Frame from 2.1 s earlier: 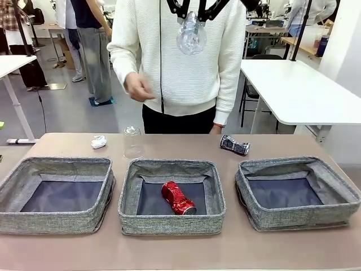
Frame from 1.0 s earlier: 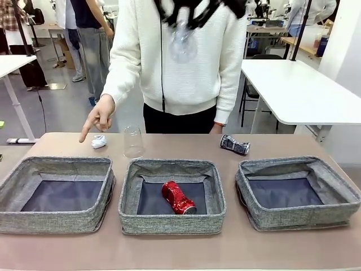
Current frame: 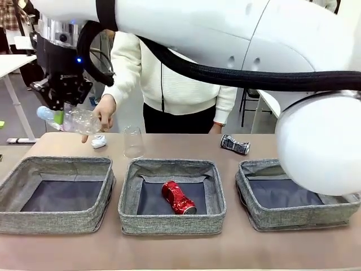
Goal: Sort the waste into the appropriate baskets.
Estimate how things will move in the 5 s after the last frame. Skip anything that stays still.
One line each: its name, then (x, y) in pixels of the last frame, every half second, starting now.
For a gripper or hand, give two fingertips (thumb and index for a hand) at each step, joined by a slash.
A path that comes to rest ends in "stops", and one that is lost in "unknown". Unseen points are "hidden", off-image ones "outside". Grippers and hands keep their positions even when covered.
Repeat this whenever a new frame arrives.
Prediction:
clear plastic bottle with blue cap: (70, 119) (66, 133) (64, 144) (66, 168) (67, 200) (69, 199) stops
hand on the left: (105, 128)/(83, 142) (105, 127)/(84, 141) (105, 126)/(84, 140) (105, 126)/(83, 140) (111, 120)/(96, 129) (123, 125)/(117, 130) (133, 137)/(128, 144) (140, 138)/(136, 144) (147, 138)/(143, 145) stops
hand on the right: (209, 136)/(213, 143) (208, 136)/(212, 142) (208, 135)/(212, 142) (208, 135)/(212, 142) (206, 135)/(210, 142) (201, 135)/(205, 142) (199, 135)/(203, 142) (204, 135)/(209, 142) (210, 135)/(214, 142) stops
robot's left gripper: (2, 128)/(0, 157) outside outside outside outside outside (11, 114)/(18, 143) (7, 117)/(13, 147) stops
robot's right gripper: (66, 120)/(58, 122) (60, 135)/(53, 137) (67, 134)/(42, 143) (65, 133)/(42, 141) (72, 124)/(43, 132) (132, 87)/(105, 82) (209, 127)/(186, 116) (217, 121)/(198, 102) (297, 121)/(306, 86) (335, 136)/(352, 102) (327, 136)/(344, 102)

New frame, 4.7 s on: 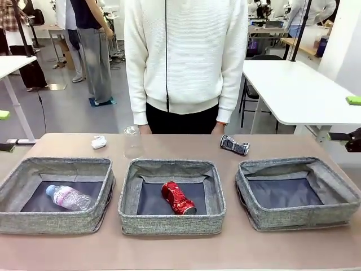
hand on the left: (150, 138)/(146, 145) (149, 138)/(145, 145) (148, 132)/(143, 139) (147, 109)/(140, 118) (150, 108)/(135, 119) (151, 108)/(137, 119) (152, 108)/(138, 120) (152, 109)/(139, 121) stops
robot's left gripper: (7, 117)/(13, 147) (7, 117)/(13, 147) (7, 117)/(13, 147) (7, 117)/(13, 147) (7, 117)/(13, 147) (53, 107)/(59, 118) (98, 122)/(99, 109) (99, 127)/(101, 111) (108, 134)/(109, 119) (121, 139)/(119, 126) (130, 147)/(130, 136)

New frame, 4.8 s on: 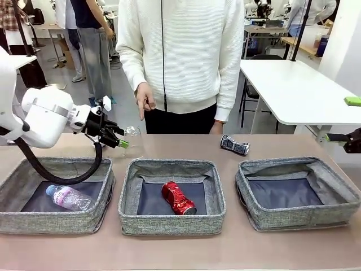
clear plastic cup: (133, 142) (135, 144) (136, 145) (137, 145) (137, 143) (133, 134) (113, 121) (108, 120) (107, 120) (115, 107) (125, 97)
hand on the left: (153, 108)/(142, 120) (153, 109)/(142, 121) (152, 109)/(141, 121) (152, 109)/(141, 121) (151, 109)/(141, 121) (148, 116)/(147, 126) (141, 133)/(136, 138) (133, 137)/(129, 143) (134, 137)/(130, 144) (145, 137)/(141, 144) (151, 136)/(146, 143)
hand on the right: (210, 135)/(214, 142) (209, 135)/(213, 142) (208, 135)/(212, 142) (208, 135)/(212, 142) (208, 135)/(212, 142) (206, 135)/(211, 142) (202, 135)/(207, 142) (199, 135)/(204, 142) (200, 134)/(204, 141) (207, 135)/(211, 142) (210, 135)/(214, 142)
robot's left gripper: (127, 145)/(126, 133) (137, 148)/(137, 136) (142, 149)/(142, 142) (143, 149)/(143, 142) (144, 145)/(144, 144) (137, 137)/(137, 136) (120, 125)/(120, 124) (120, 125)/(120, 124) (114, 123)/(114, 123) (121, 112)/(120, 112) (134, 99)/(133, 99)

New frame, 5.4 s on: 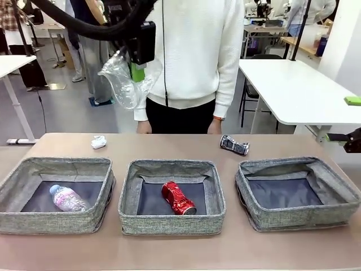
clear plastic cup: (131, 78) (139, 77) (137, 78) (139, 75) (158, 63) (174, 54) (179, 51) stops
hand on the left: (151, 134)/(146, 141) (147, 137)/(143, 144) (146, 138)/(141, 144) (145, 138)/(140, 145) (145, 138)/(141, 145) (146, 138)/(141, 145) (146, 137)/(143, 143) (149, 132)/(149, 137) (151, 128)/(154, 132) (112, 120)/(90, 134) (112, 122)/(89, 136)
robot's left gripper: (141, 82)/(140, 82) (151, 78)/(148, 79) (143, 75)/(140, 75) (144, 73)/(141, 73) (155, 69)/(152, 69) (181, 51)/(178, 53) stops

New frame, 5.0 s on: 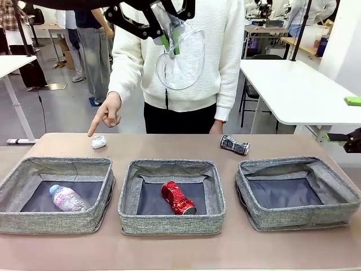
clear plastic cup: (179, 51) (142, 76) (73, 116) (4, 157) (25, 157) (35, 181) (39, 196) (41, 197) stops
hand on the left: (112, 122)/(89, 136) (111, 121)/(88, 134) (112, 121)/(89, 135) (112, 122)/(90, 136) (113, 121)/(91, 135) (113, 121)/(90, 134) (117, 125)/(99, 137) (125, 131)/(115, 140) (132, 137)/(127, 143) (134, 137)/(129, 144) (146, 138)/(141, 145)
hand on the right: (210, 135)/(214, 142) (210, 135)/(214, 142) (210, 135)/(214, 142) (211, 135)/(215, 142) (212, 135)/(216, 142) (212, 135)/(216, 142) (208, 135)/(212, 142) (202, 135)/(206, 141) (197, 134)/(202, 141) (199, 135)/(204, 142) (209, 135)/(213, 142)
robot's left gripper: (180, 53)/(177, 54) (141, 78)/(139, 79) (14, 145)/(12, 145) (3, 151)/(1, 152) (33, 146)/(18, 154) (41, 139)/(23, 150) (48, 110)/(25, 138) (8, 34)/(26, 87) (14, 103)/(19, 144) (14, 89)/(25, 132) (13, 88)/(24, 132)

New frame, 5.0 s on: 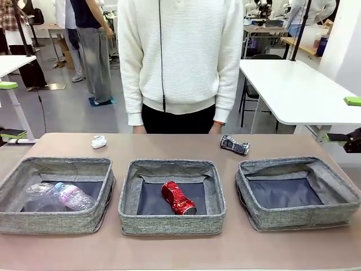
hand on the left: (146, 138)/(141, 145) (151, 138)/(146, 145) (153, 138)/(148, 145) (153, 138)/(147, 145) (151, 138)/(146, 145) stops
hand on the right: (209, 135)/(213, 142) (210, 133)/(215, 136) (215, 119)/(225, 129) (217, 112)/(230, 127) (217, 111)/(230, 127) (215, 111)/(228, 126) (215, 111)/(228, 126) (214, 111)/(227, 126) (213, 111)/(226, 126) (212, 111)/(224, 126) (211, 111)/(223, 126)
robot's right gripper: (327, 137)/(344, 102) (327, 137)/(344, 102) (327, 137)/(344, 102) (327, 137)/(344, 102) (305, 135)/(308, 105) (256, 126)/(237, 117) (270, 130)/(248, 126) (261, 130)/(246, 134) (242, 140)/(231, 146) (236, 146)/(226, 152) (232, 148)/(230, 149)

